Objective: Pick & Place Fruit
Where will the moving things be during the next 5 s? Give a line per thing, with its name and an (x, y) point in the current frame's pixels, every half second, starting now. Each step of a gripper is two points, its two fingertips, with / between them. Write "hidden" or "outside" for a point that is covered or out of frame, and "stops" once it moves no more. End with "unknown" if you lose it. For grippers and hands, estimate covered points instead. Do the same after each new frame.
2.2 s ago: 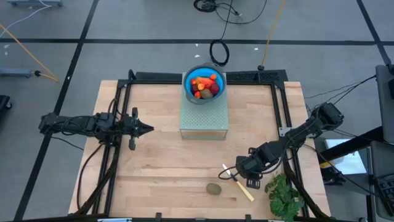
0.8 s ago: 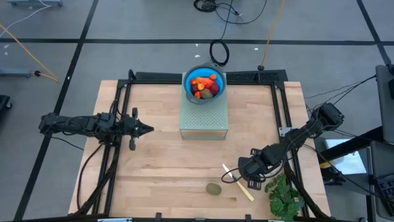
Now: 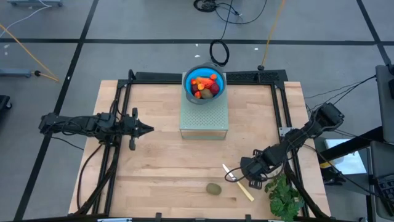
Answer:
small red-orange fruit: hidden hidden hidden hidden hidden (225, 171) (217, 161) (206, 149) (196, 138) (195, 131) (200, 135)
robot's right gripper: (251, 178)/(252, 171) (250, 177)/(251, 170) (249, 176)/(250, 170) (249, 175)/(250, 171) (243, 177)/(243, 173) (228, 175)/(228, 171) (210, 162)/(209, 157) (196, 146)/(195, 141) (194, 139)/(193, 134) (192, 130)/(192, 125) (197, 137)/(195, 132)

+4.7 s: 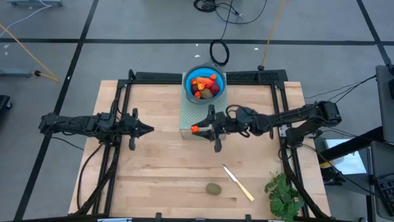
small red-orange fruit: (195, 129) (204, 139) (215, 141) (206, 137) (201, 120) (206, 95) (210, 82) (213, 72) (211, 75) (209, 81) (209, 88)
robot's right gripper: (192, 131)/(192, 126) (204, 142)/(200, 137) (219, 145)/(214, 140) (209, 143)/(204, 139) (197, 124)/(195, 120) (203, 98)/(203, 93) (210, 81)/(211, 76) (210, 72)/(212, 67) (207, 77)/(209, 73) (207, 87)/(208, 82) (208, 93)/(208, 89)

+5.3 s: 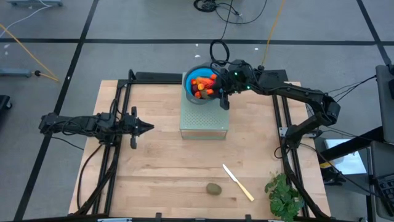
small red-orange fruit: (209, 91) (206, 93) (204, 96) stops
robot's left gripper: (155, 127)/(155, 127) (155, 127)/(155, 127) (155, 127)/(155, 127) (155, 127)/(155, 127) (155, 127)/(155, 127) (154, 125)/(154, 126) (160, 123)/(160, 124) (173, 133)/(173, 134) (185, 150)/(185, 151) (202, 167)/(202, 168) (214, 181)/(214, 181)
robot's right gripper: (208, 95)/(208, 91) (208, 96)/(208, 90) (210, 93)/(210, 90) (213, 106)/(213, 106) (213, 124)/(213, 124) (225, 131)/(225, 131) (243, 133)/(243, 133) (254, 132)/(254, 132) (262, 135)/(262, 135) (261, 136)/(261, 136) (257, 136)/(257, 136)

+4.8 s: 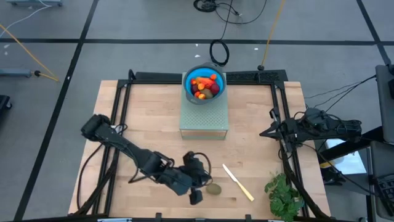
robot's left gripper: (211, 177)/(211, 177) (219, 186)/(219, 186) (219, 191)/(219, 191) (218, 193)/(218, 194) (219, 188)/(219, 189) (218, 181)/(222, 191) (222, 180)/(227, 194) (223, 181)/(227, 195) (221, 178)/(224, 196) (220, 178)/(222, 196) (220, 177)/(221, 195)
robot's right gripper: (260, 135)/(260, 135) (252, 137)/(252, 137) (248, 139)/(248, 139) stops

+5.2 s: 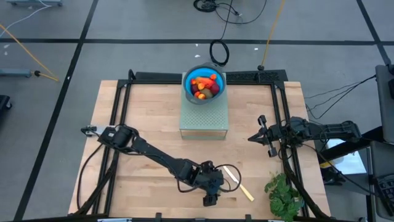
brown kiwi: hidden hidden hidden hidden hidden hidden hidden (231, 181) (246, 181) (247, 178) (240, 165)
robot's left gripper: (219, 178)/(220, 195) (217, 180)/(218, 198) (215, 182)/(216, 198) (215, 179)/(216, 196) (215, 182)/(216, 192) (216, 179)/(218, 188) (220, 176)/(223, 185) (229, 182)/(232, 189) (248, 183)/(248, 190) (252, 179)/(250, 187) (251, 171)/(252, 180)

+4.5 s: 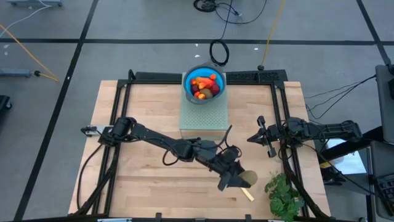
brown kiwi: (247, 178) (240, 165) (231, 147) (215, 115) (204, 88) (201, 74) (199, 68) (201, 75) stops
robot's left gripper: (252, 179)/(250, 187) (251, 171)/(252, 180) (231, 146)/(235, 155) (209, 109)/(216, 118) (203, 82)/(209, 91) (200, 69)/(206, 78) (199, 66)/(205, 74) (203, 72)/(208, 80) (201, 72)/(205, 80) stops

